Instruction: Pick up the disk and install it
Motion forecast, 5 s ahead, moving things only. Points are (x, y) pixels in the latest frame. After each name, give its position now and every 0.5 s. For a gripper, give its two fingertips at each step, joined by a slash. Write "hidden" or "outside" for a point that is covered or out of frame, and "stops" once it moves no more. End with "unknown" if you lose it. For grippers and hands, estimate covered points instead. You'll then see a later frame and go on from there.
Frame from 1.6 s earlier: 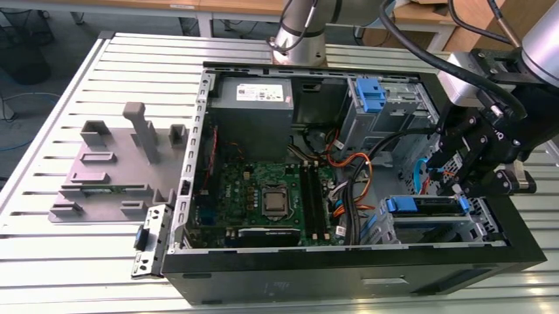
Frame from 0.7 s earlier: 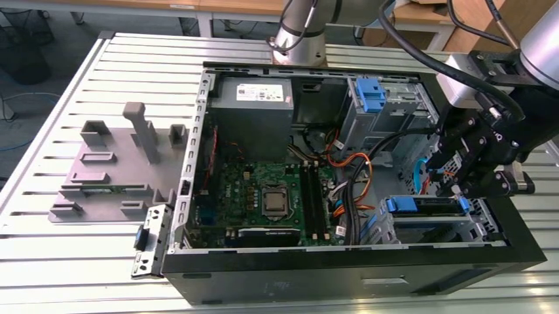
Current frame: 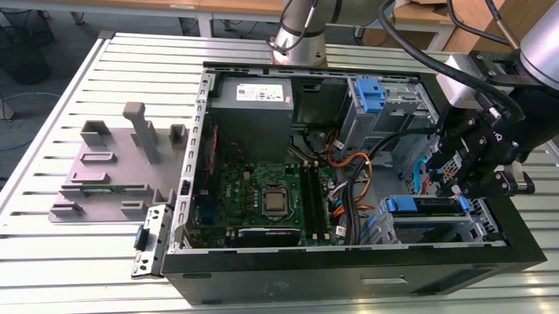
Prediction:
black robot gripper: (428, 167)/(439, 193) (436, 166)/(448, 193) (441, 166)/(452, 193) (441, 166)/(452, 193) (441, 165)/(453, 192) (442, 164)/(454, 191) (440, 164)/(452, 191) (439, 163)/(452, 190) (439, 162)/(451, 189) (435, 162)/(446, 190) (431, 163)/(443, 191)

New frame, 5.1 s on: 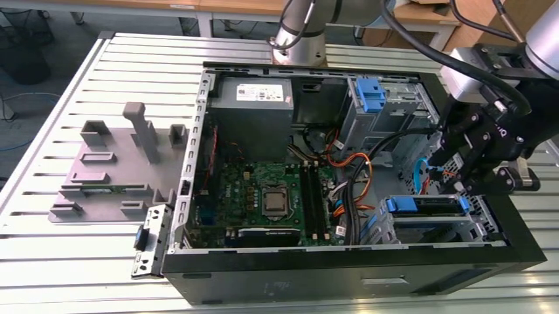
black robot gripper: (431, 163)/(442, 191) (428, 164)/(440, 192) (427, 166)/(439, 193) (426, 168)/(438, 195) (427, 172)/(437, 192) (429, 175)/(435, 189) (430, 178)/(433, 186) (430, 179)/(433, 187) stops

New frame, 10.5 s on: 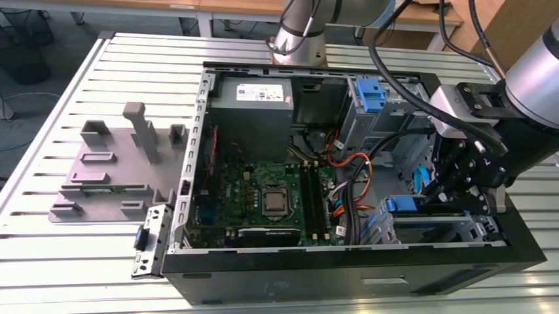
black power connector with orange wires: (427, 193) (427, 194) (428, 193) (432, 190) (438, 186) (440, 185) (444, 185) (447, 185) stops
black robot gripper: (423, 192)/(426, 200) (423, 193)/(426, 201) (424, 192)/(427, 199) (427, 188)/(431, 196) (431, 184)/(436, 192) (434, 183)/(439, 192) (438, 182)/(442, 191) (440, 182)/(445, 191) stops

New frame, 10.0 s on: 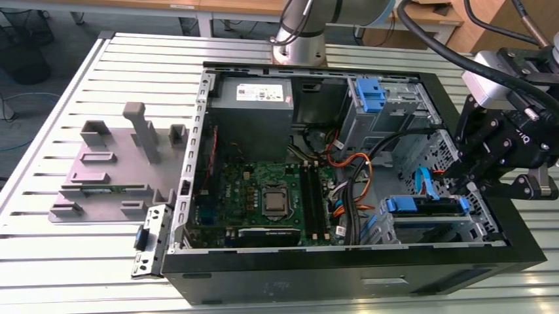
black robot gripper: (445, 174)/(453, 189) (445, 172)/(454, 190) (444, 170)/(454, 191) (443, 168)/(454, 191) (442, 166)/(453, 191) (446, 163)/(457, 188) (453, 162)/(464, 187) (453, 165)/(465, 190) stops

